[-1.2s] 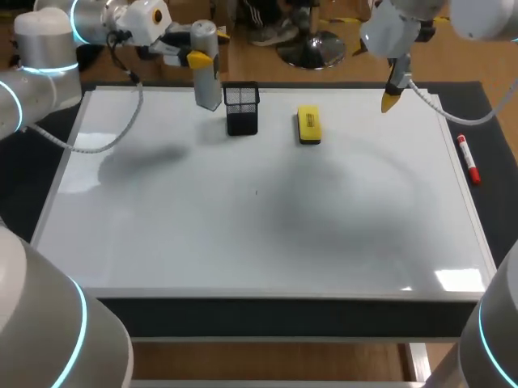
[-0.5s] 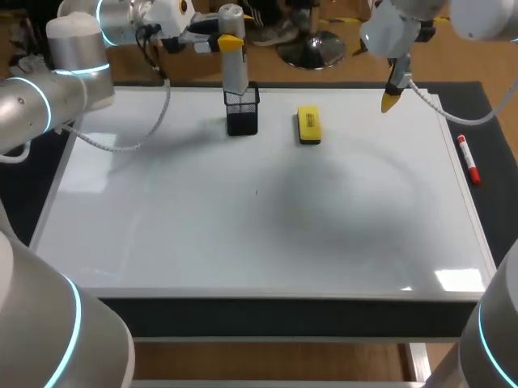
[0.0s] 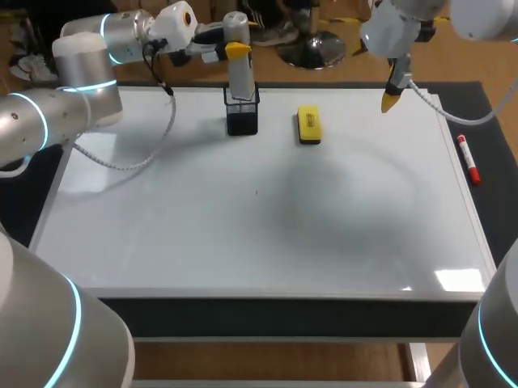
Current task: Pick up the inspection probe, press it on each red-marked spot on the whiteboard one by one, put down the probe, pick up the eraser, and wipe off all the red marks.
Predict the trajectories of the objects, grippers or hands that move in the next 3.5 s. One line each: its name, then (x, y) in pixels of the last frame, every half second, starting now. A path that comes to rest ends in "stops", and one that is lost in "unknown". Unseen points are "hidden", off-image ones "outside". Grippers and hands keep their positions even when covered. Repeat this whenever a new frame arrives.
gray inspection probe: (239, 57) (238, 57) (240, 57) (240, 61) (240, 68) (240, 75) (239, 83) (240, 87)
robot's left gripper: (248, 35) (247, 34) (249, 34) (249, 38) (249, 45) (248, 53) (248, 61) (249, 66)

